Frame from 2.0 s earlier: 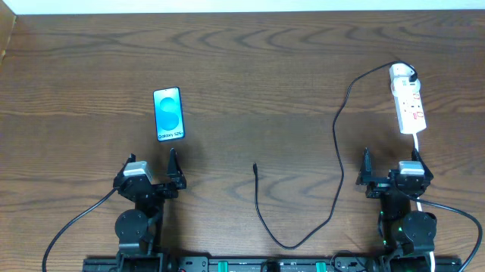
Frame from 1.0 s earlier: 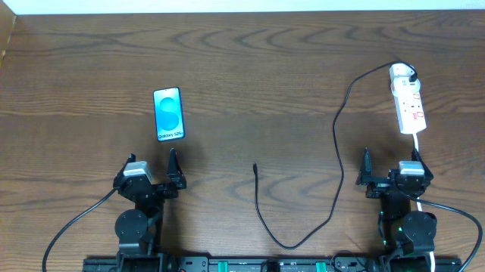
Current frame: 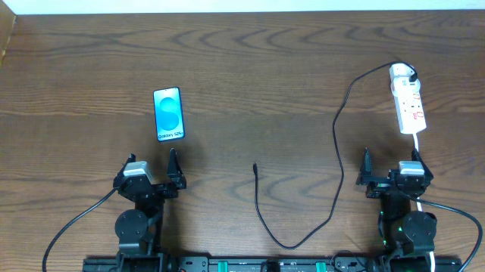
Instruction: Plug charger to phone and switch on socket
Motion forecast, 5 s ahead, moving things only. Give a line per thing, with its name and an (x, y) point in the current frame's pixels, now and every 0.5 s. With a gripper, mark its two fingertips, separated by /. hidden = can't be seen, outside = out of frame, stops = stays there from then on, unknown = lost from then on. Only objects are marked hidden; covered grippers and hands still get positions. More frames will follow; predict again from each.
robot's left gripper: (135, 156)/(173, 152) (135, 156)/(173, 152) (135, 156)/(173, 152) (131, 154)/(170, 149) (90, 130)/(141, 123) (99, 75)/(147, 72) (128, 80)/(167, 80) (141, 97)/(175, 97) (141, 98)/(176, 97) (142, 104)/(176, 99) (145, 105)/(178, 102)

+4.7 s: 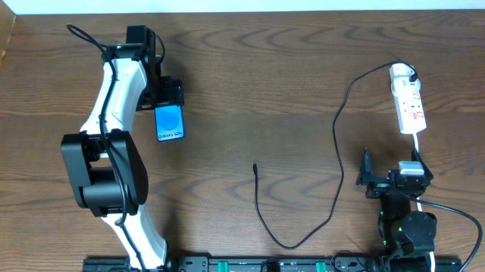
robot's left gripper: (143, 107)/(177, 103) (147, 111)/(180, 108) (148, 113)/(180, 108) (151, 125)/(183, 120) (151, 119)/(183, 113) stops

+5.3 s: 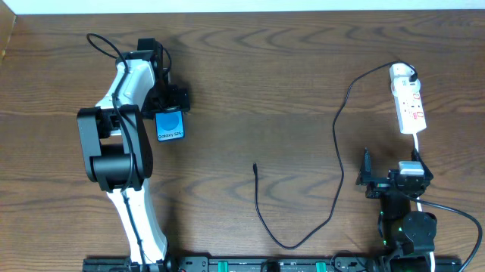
blue-screen smartphone: (169, 114) (169, 114) (169, 114) (169, 114) (169, 114) (169, 114) (169, 114) (167, 111) (163, 103) (199, 98) (222, 87)
robot's left gripper: (153, 117)/(185, 112) (155, 117)/(184, 112) (156, 117)/(183, 112) (157, 117)/(183, 112) (158, 116)/(181, 113) (158, 116)/(181, 113) (158, 116)/(181, 113) (157, 116)/(180, 113) (152, 103)/(177, 99) (195, 102)/(212, 86) (223, 94)/(226, 67)

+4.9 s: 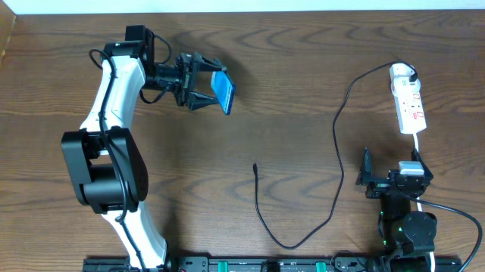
blue-screen smartphone: (221, 88) (225, 82) (226, 79) (226, 78) stops
robot's left gripper: (220, 96)/(225, 70) (226, 89)/(226, 60) stops

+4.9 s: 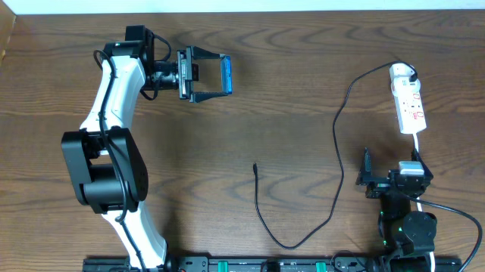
blue-screen smartphone: (226, 75) (226, 75) (226, 75) (226, 79) (226, 83) (228, 87) (233, 92) (243, 94) (254, 99) (265, 104) (270, 106)
robot's left gripper: (226, 90)/(225, 59) (226, 90)/(225, 59) (226, 90)/(225, 59) (225, 93)/(225, 63) (225, 98)/(230, 70) (230, 100)/(237, 74) (234, 105)/(242, 79) (238, 108)/(246, 83) (254, 110)/(263, 85) (267, 117)/(276, 92) (270, 119)/(280, 94)
robot's right gripper: (366, 150)/(411, 151) (366, 150)/(411, 151) (367, 150)/(411, 151) (367, 150)/(412, 151) (366, 145)/(412, 142) (338, 104)/(377, 91) (293, 89)/(307, 84) (276, 97)/(290, 105) (270, 99)/(287, 110) (265, 103)/(288, 112) (271, 104)/(287, 110)

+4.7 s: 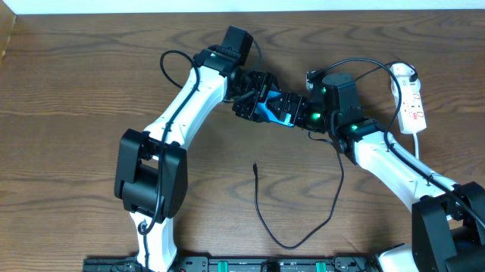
blue-screen smartphone: (270, 106) (271, 107) (272, 107) (272, 107) (276, 110) (281, 110) (287, 109) (291, 105) (291, 86) (291, 77) (292, 74)
robot's left gripper: (269, 118)/(279, 93) (270, 119)/(280, 94) (271, 119)/(281, 95) (270, 120)/(280, 95) (273, 122)/(284, 97) (274, 122)/(284, 97) (274, 122)/(284, 97) (270, 118)/(286, 88) (266, 91)/(282, 58) (270, 79)/(282, 43) (269, 74)/(280, 38)
robot's right gripper: (267, 103)/(289, 111) (272, 104)/(286, 109) (273, 104)/(286, 109) (275, 105)/(283, 108) (276, 105)/(283, 108) (279, 105)/(281, 107) (280, 106)/(280, 106) (303, 99)/(303, 99) (299, 87)/(299, 87) (294, 73)/(294, 73) (292, 69)/(292, 69)

